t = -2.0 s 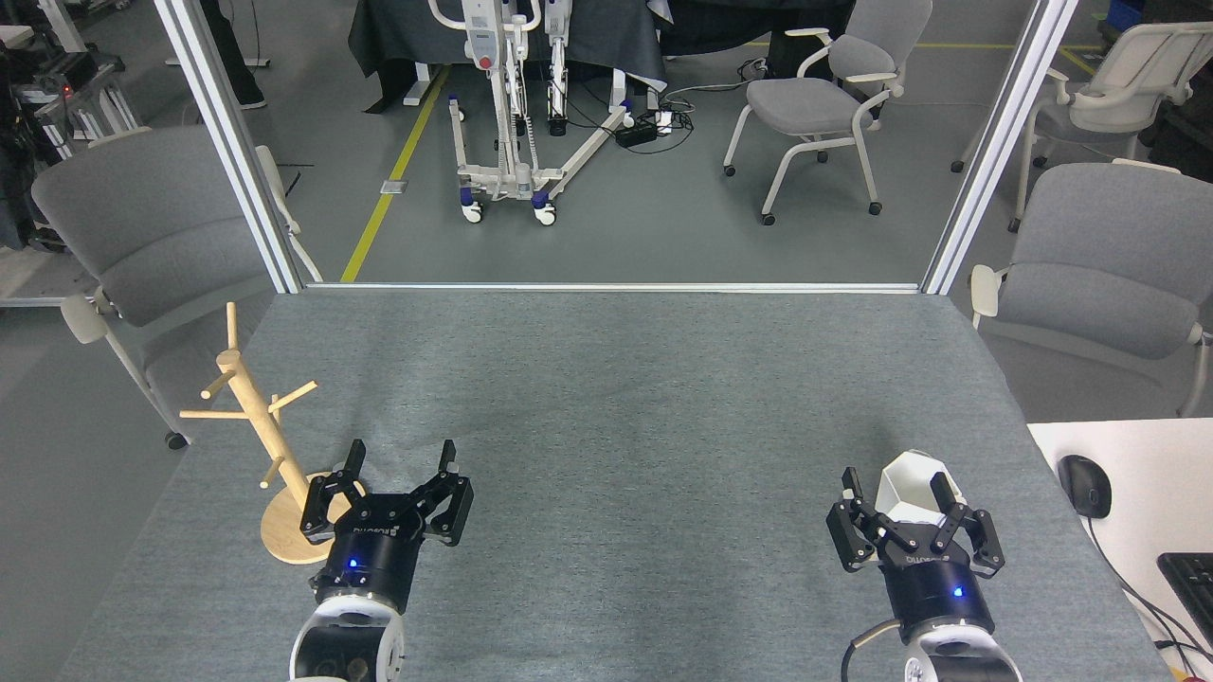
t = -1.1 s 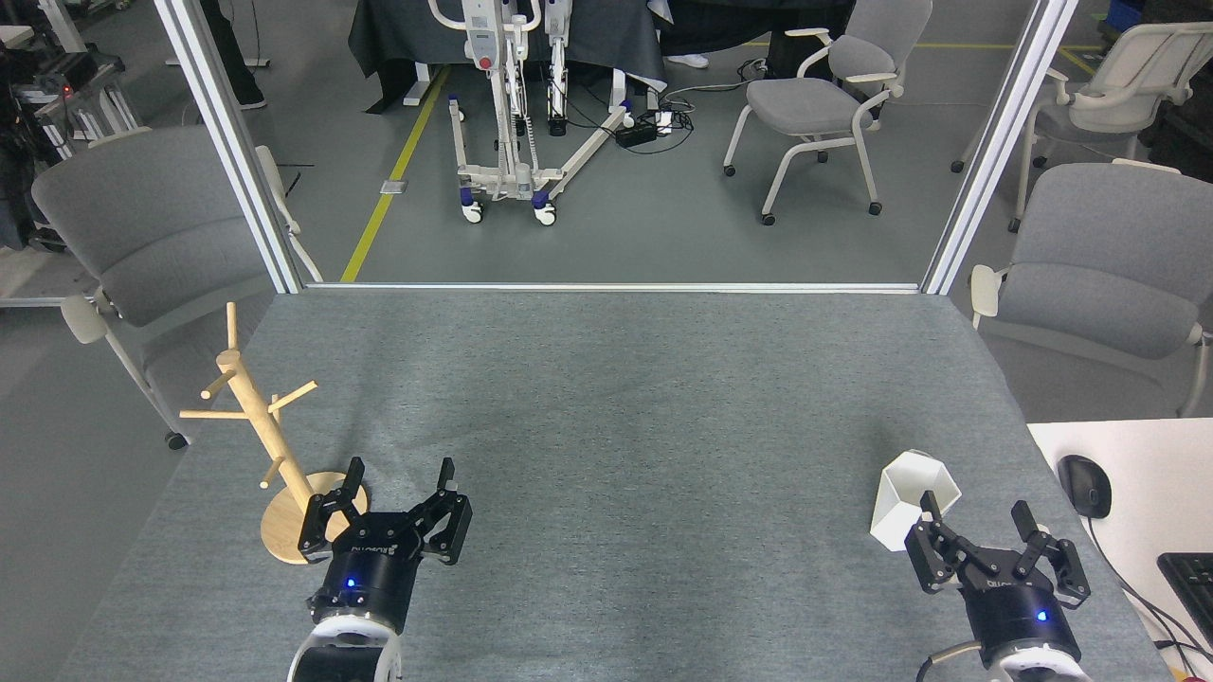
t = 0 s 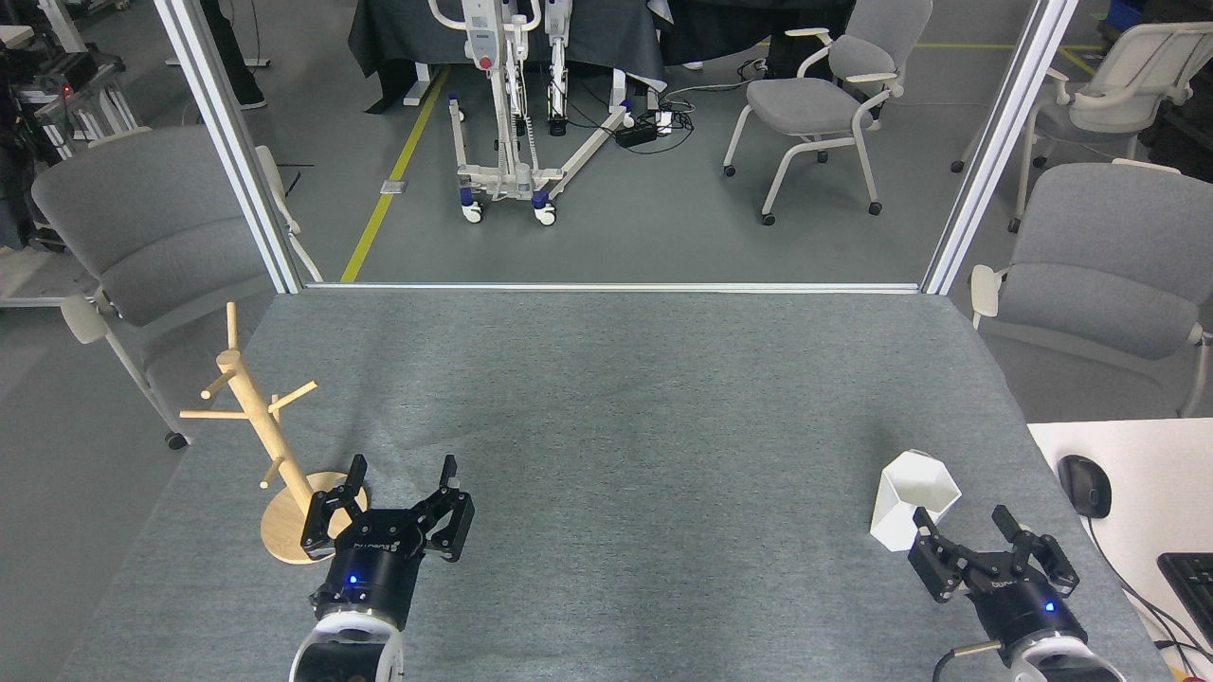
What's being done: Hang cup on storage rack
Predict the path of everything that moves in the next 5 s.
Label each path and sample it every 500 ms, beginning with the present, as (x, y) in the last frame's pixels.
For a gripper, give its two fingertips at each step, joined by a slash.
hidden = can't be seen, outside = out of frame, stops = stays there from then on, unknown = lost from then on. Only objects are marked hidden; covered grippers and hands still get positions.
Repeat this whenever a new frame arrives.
robot's left gripper: (370, 455)/(451, 456) (371, 453)/(453, 454) (373, 455)/(455, 456) (371, 454)/(452, 456) (372, 457)/(454, 459) (375, 460)/(456, 462) (385, 461)/(466, 464) (393, 461)/(474, 465) stops
robot's right gripper: (997, 512)/(923, 516) (991, 511)/(918, 514) (975, 512)/(904, 516) (972, 506)/(901, 510) (967, 500)/(898, 503) (962, 497)/(892, 500) (955, 492)/(886, 495) (952, 482)/(883, 485) (951, 482)/(882, 485) (948, 477)/(883, 481) (940, 479)/(890, 483)

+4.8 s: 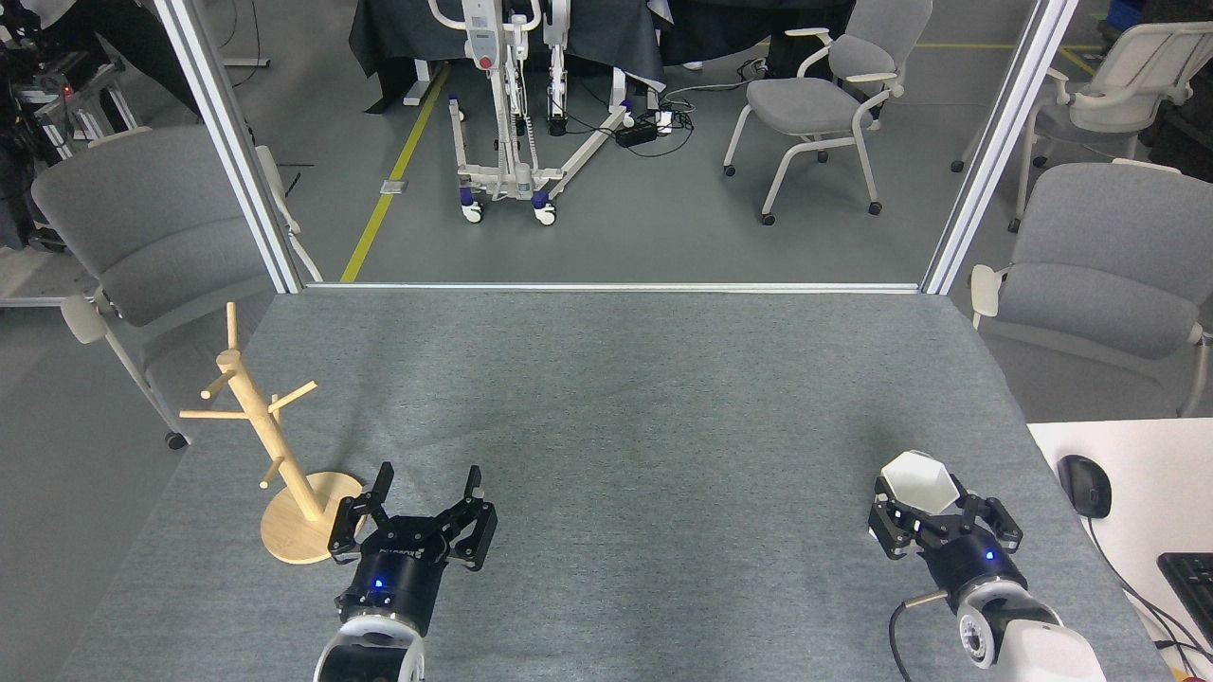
white hexagonal cup: (914, 500) (914, 493) (914, 404) (872, 400) (805, 378) (761, 344) (745, 337) (720, 356) (697, 371) (688, 391) (682, 400)
robot's left gripper: (397, 463)/(476, 467) (406, 464)/(485, 468) (431, 467)/(509, 477) (658, 520)/(725, 584) (716, 481)/(779, 549) (701, 448)/(768, 507) (645, 381)/(712, 430) (643, 368)/(713, 419) (665, 376)/(733, 428) (696, 382)/(703, 387) (693, 399)/(693, 399)
robot's right gripper: (947, 481)/(883, 486) (939, 472)/(895, 475) (943, 384)/(909, 381) (917, 364)/(879, 365) (810, 370)/(786, 377) (791, 303)/(758, 299) (775, 317)/(738, 310) (748, 333)/(713, 326) (724, 343)/(691, 337) (704, 370)/(671, 364) (718, 390)/(649, 377)

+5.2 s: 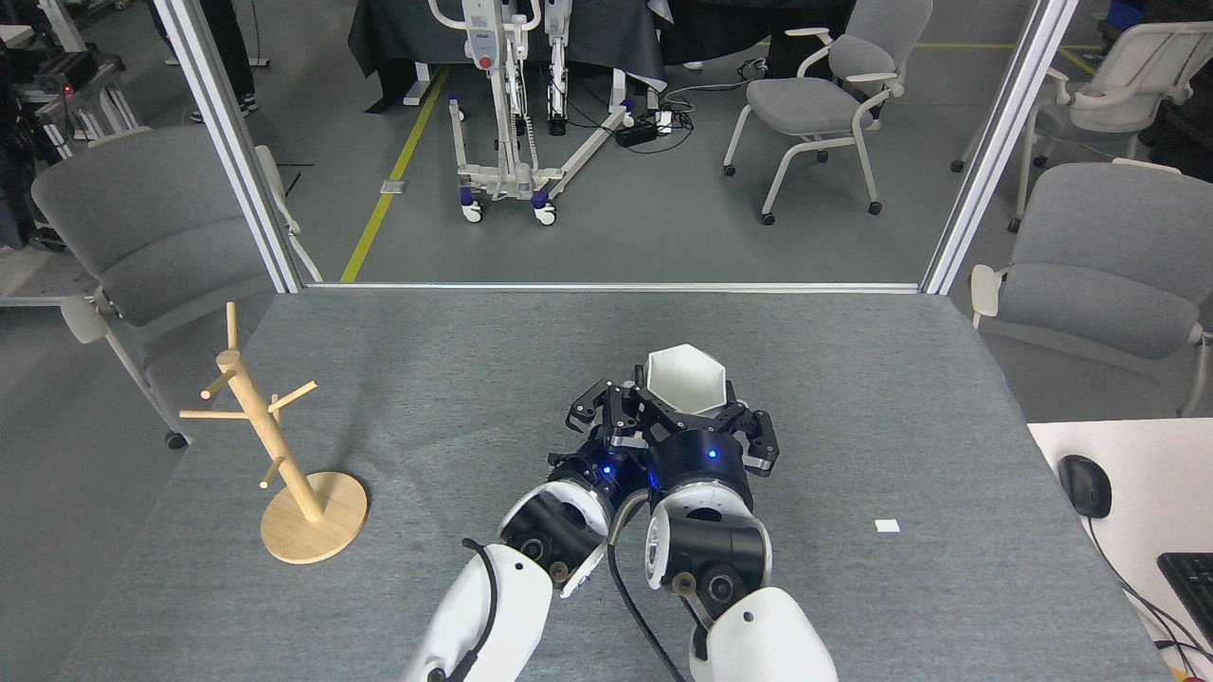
white hexagonal cup: (680, 402) (662, 434) (567, 521) (353, 571) (159, 549) (94, 466) (114, 449) (143, 439) (192, 434) (206, 449) (202, 458)
robot's left gripper: (693, 401)/(693, 401) (687, 422)/(687, 422) (590, 522)/(590, 522) (385, 573)/(385, 573) (145, 543)/(145, 543) (116, 455)/(116, 455) (141, 447)/(141, 447) (165, 435)/(165, 435) (211, 430)/(211, 430) (174, 431)/(265, 442) (168, 460)/(257, 467)
robot's right gripper: (727, 394)/(640, 379) (725, 363)/(634, 353) (888, 310)/(804, 304) (972, 388)/(893, 382) (968, 469)/(889, 463) (966, 521)/(886, 512) (952, 469)/(873, 462) (936, 460)/(858, 454) (938, 448)/(860, 443) (938, 439)/(860, 433) (934, 439)/(856, 433)

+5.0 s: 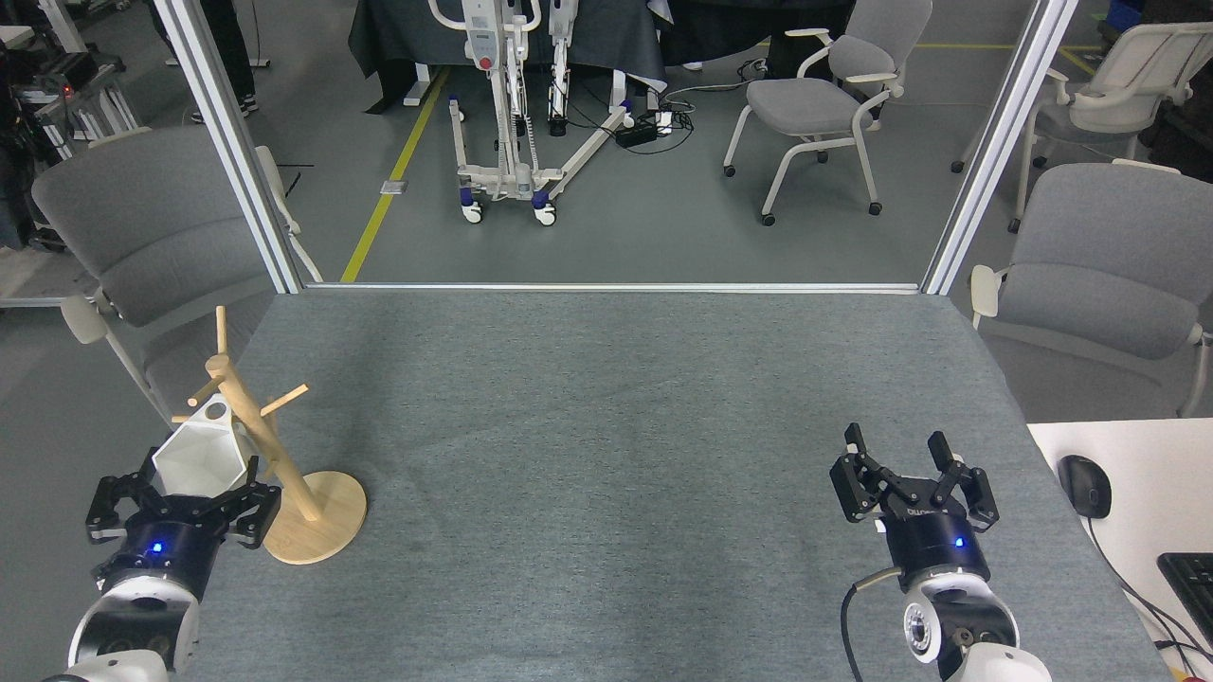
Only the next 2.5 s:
robot's left gripper: (171, 457)/(260, 464) (154, 456)/(245, 462) (151, 438)/(243, 440) (108, 487)/(205, 488) (300, 509)/(380, 519) (444, 436)/(521, 444)

